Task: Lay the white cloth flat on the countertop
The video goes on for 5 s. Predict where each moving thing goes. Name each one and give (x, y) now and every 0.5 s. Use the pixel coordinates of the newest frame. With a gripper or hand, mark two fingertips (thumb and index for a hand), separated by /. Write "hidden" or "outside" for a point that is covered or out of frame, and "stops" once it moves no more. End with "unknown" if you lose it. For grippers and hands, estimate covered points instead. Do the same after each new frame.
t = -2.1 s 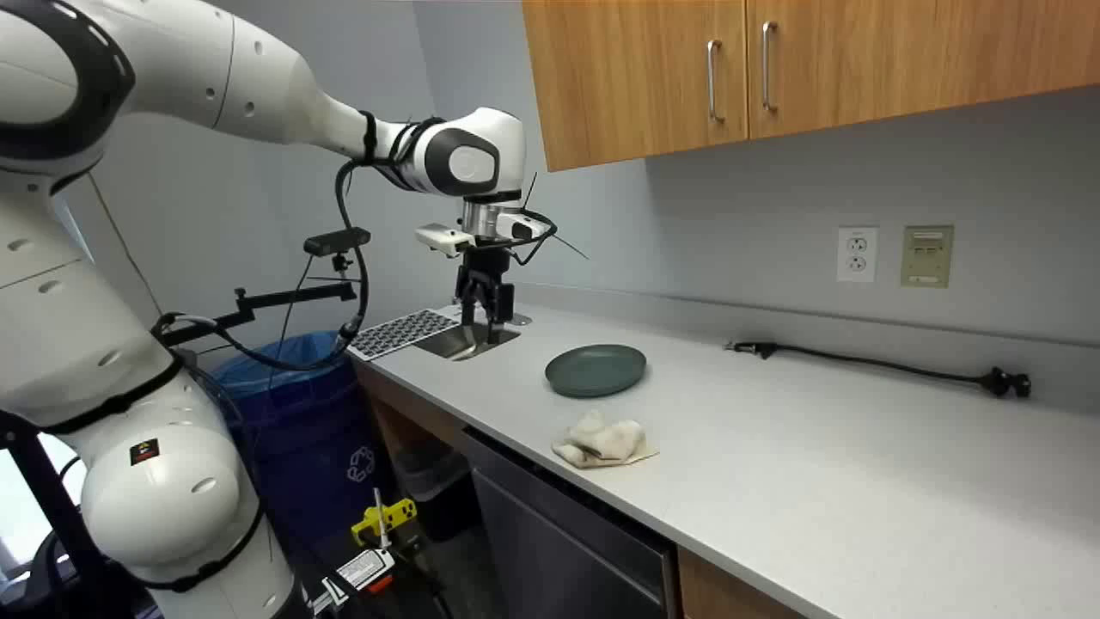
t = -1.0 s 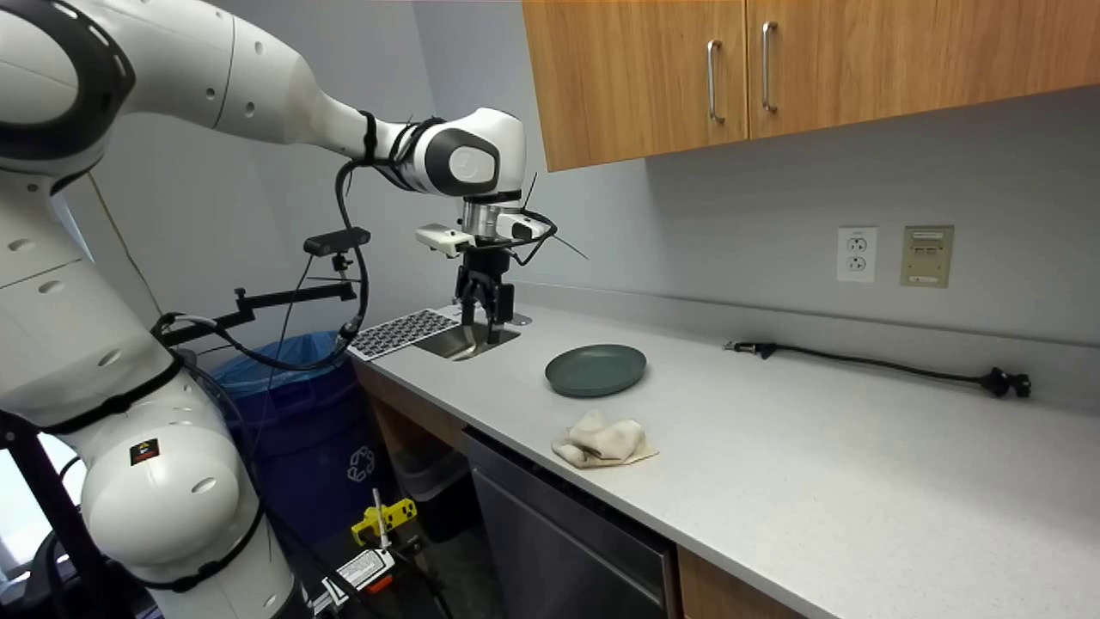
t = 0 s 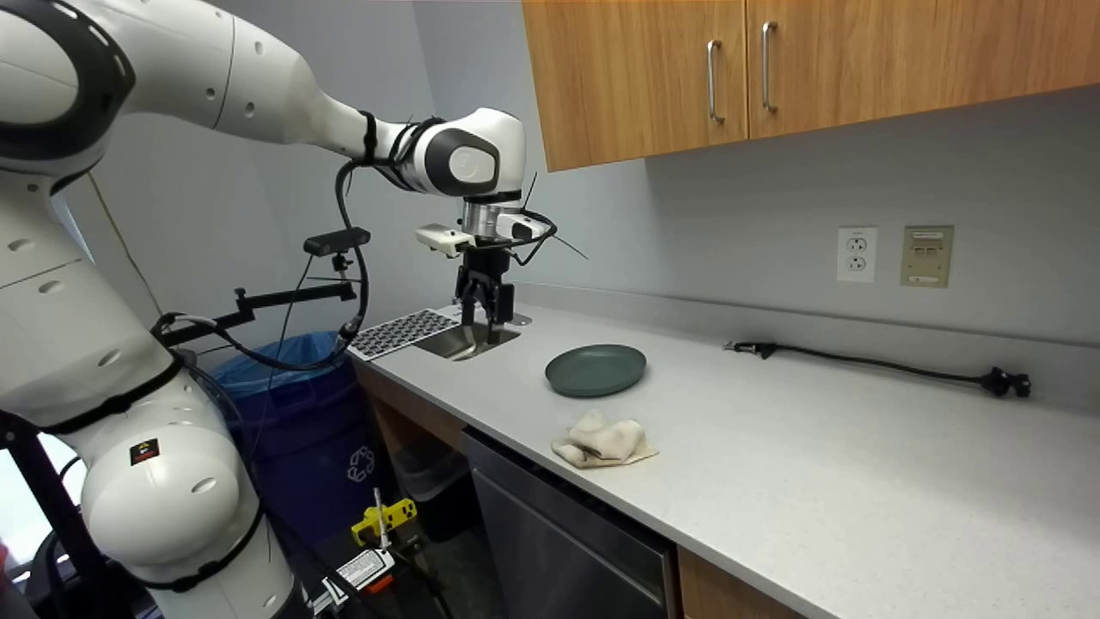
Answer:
human hand: outside outside outside outside (72, 451)/(86, 464) (75, 485)/(88, 500) (66, 519)/(74, 541) (70, 500)/(81, 519) (70, 497)/(83, 515) (68, 510)/(80, 528) (57, 518)/(70, 537)
gripper: (493, 343)/(469, 327) (493, 343)/(469, 327) (494, 344)/(471, 328) (513, 362)/(490, 345) (554, 370)/(531, 353) (591, 370)/(574, 352) (610, 389)/(603, 366) (612, 407)/(612, 384) (613, 415)/(614, 392) (620, 432)/(622, 407) (625, 443)/(631, 419)

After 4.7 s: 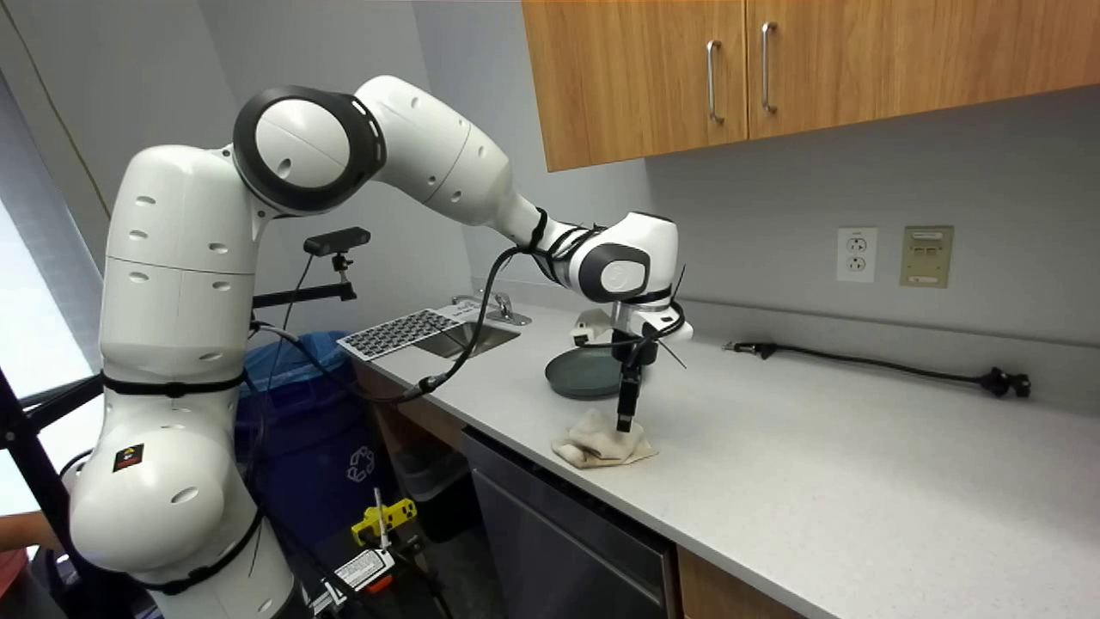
white stained cloth: (603, 442) (603, 442) (603, 442) (603, 442) (603, 442) (603, 442) (600, 428) (597, 415) (594, 402) (591, 392) (591, 392)
human hand: (67, 512)/(79, 530) (53, 520)/(66, 541) (39, 503)/(59, 521) (25, 484)/(52, 498) (24, 470)/(58, 480) (24, 457)/(65, 462) (14, 377)/(31, 390) outside outside outside outside
gripper: (624, 431)/(627, 406) (624, 452)/(630, 428) (623, 461)/(630, 441) (614, 450)/(622, 429) (601, 447)/(608, 432) (604, 448)/(606, 444) (598, 416)/(598, 416) (593, 363)/(594, 363) (591, 334)/(591, 334) stops

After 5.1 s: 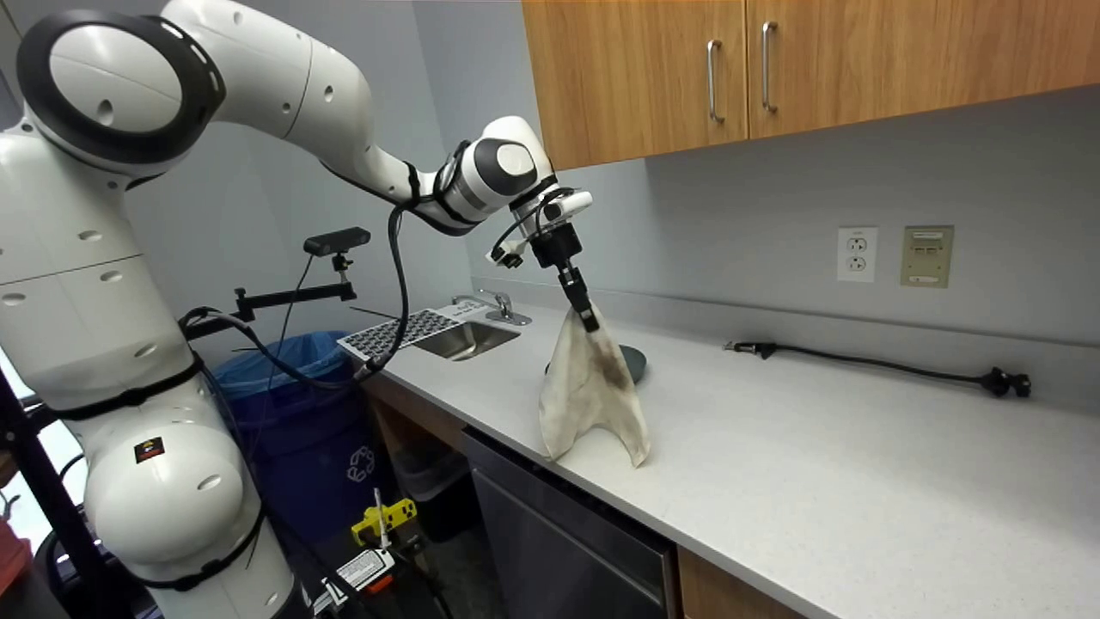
white stained cloth: (591, 392) (616, 374) (640, 356) (665, 352) (690, 402) (710, 447) (712, 462) (716, 472) (715, 481) stops
human hand: outside outside outside (52, 457)/(84, 461) outside outside outside outside (17, 514)/(41, 532) (35, 526)/(60, 548) (43, 544)/(67, 561)
gripper: (595, 328)/(595, 328) (623, 314)/(623, 314) (653, 286)/(653, 286) (680, 284)/(679, 284) (716, 336)/(716, 335) (692, 399)/(692, 398) (702, 443)/(702, 442) (704, 452)/(707, 447) (702, 430)/(717, 406) (682, 391)/(697, 360) (691, 387)/(696, 374)

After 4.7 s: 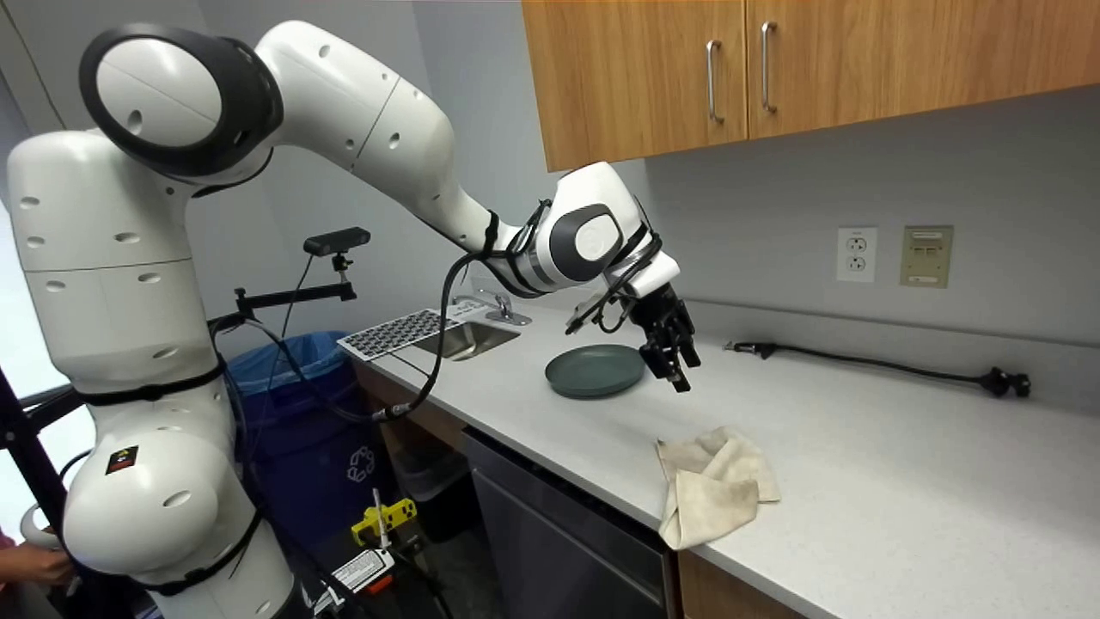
white stained cloth: (713, 487) (713, 487) (713, 487) (713, 487) (713, 487) (713, 487) (713, 487) (713, 487) (712, 485) (698, 472) (679, 453)
human hand: (43, 545)/(67, 562) (42, 543)/(67, 561) (42, 541)/(67, 559) (42, 539)/(68, 560) (44, 538)/(70, 562) (45, 541)/(72, 563) (50, 538)/(74, 564) (49, 542)/(74, 565) (47, 533)/(71, 553) (50, 514)/(72, 533) (56, 493)/(74, 510)
gripper: (685, 389)/(695, 365) (697, 387)/(699, 382) (699, 410)/(699, 410) (679, 420)/(679, 419) (678, 425)/(678, 425) (680, 442)/(680, 441) (680, 450)/(680, 450) (691, 446)/(691, 446) (689, 455)/(689, 455) (673, 442)/(673, 442) (654, 422)/(654, 422)

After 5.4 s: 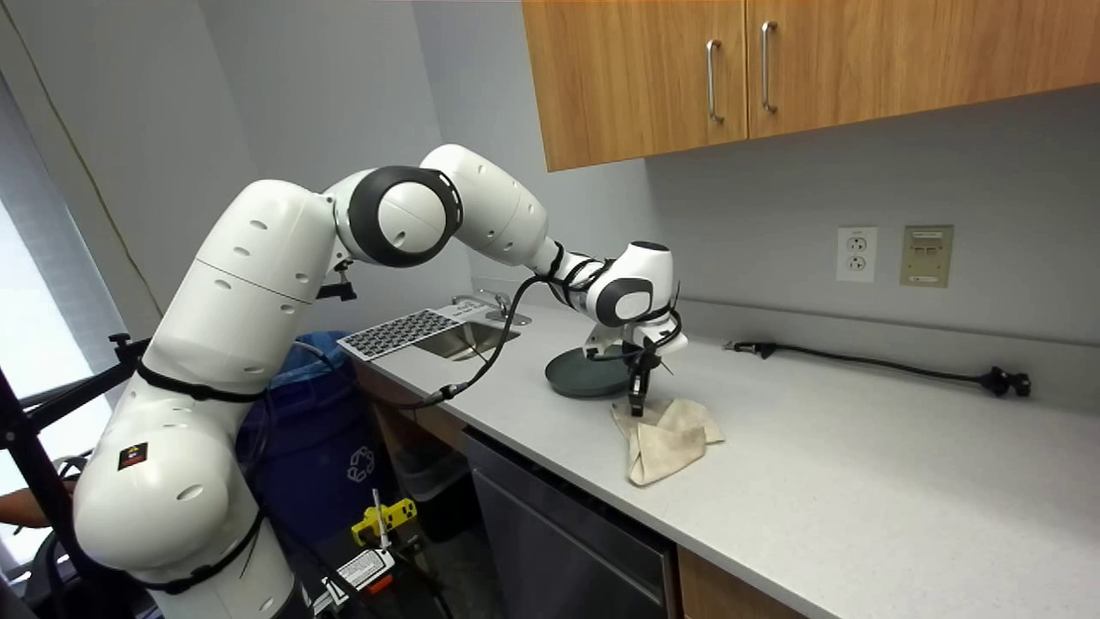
human hand: (60, 476)/(76, 492) (56, 475)/(73, 491) (17, 485)/(36, 500) (12, 491)/(32, 508) (20, 501)/(44, 525) (15, 489)/(40, 515) (6, 487)/(20, 497) (8, 476)/(29, 490) (24, 473)/(68, 470) (24, 477)/(71, 472) (22, 482)/(59, 490)
gripper: (638, 416)/(638, 416) (628, 416)/(628, 416) (630, 405)/(630, 404) (623, 404)/(623, 404) (627, 415)/(629, 403) (629, 418)/(616, 395) (628, 417)/(613, 396) (633, 422)/(612, 402) (648, 426)/(613, 409) (660, 429)/(622, 414) (665, 436)/(627, 422)

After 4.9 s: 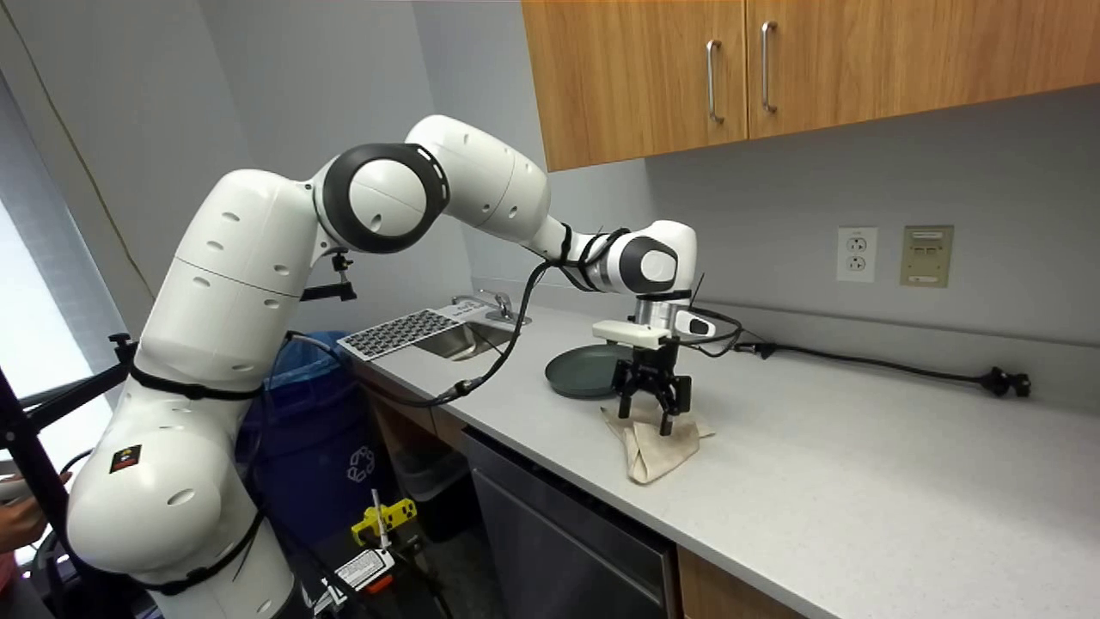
white stained cloth: (658, 437) (658, 437) (658, 437) (658, 437) (659, 434) (672, 438) (692, 453) (705, 466) (733, 479) (742, 483) (742, 483)
human hand: (22, 480)/(62, 485) (21, 487)/(50, 503) (21, 490)/(47, 510) (21, 491)/(46, 513) (32, 522)/(59, 543) (47, 541)/(73, 567) (60, 550)/(81, 576) (64, 553)/(81, 576) (59, 532)/(76, 552) (60, 495)/(76, 511) (50, 485)/(72, 499)
gripper: (665, 435)/(626, 420) (666, 440)/(630, 425) (661, 445)/(639, 436) (653, 443)/(652, 443) (684, 441)/(683, 441) (728, 443)/(727, 443) (762, 445)/(761, 445) (795, 439)/(794, 440) (801, 439)/(794, 441) (784, 426)/(764, 423) (715, 413)/(707, 410)

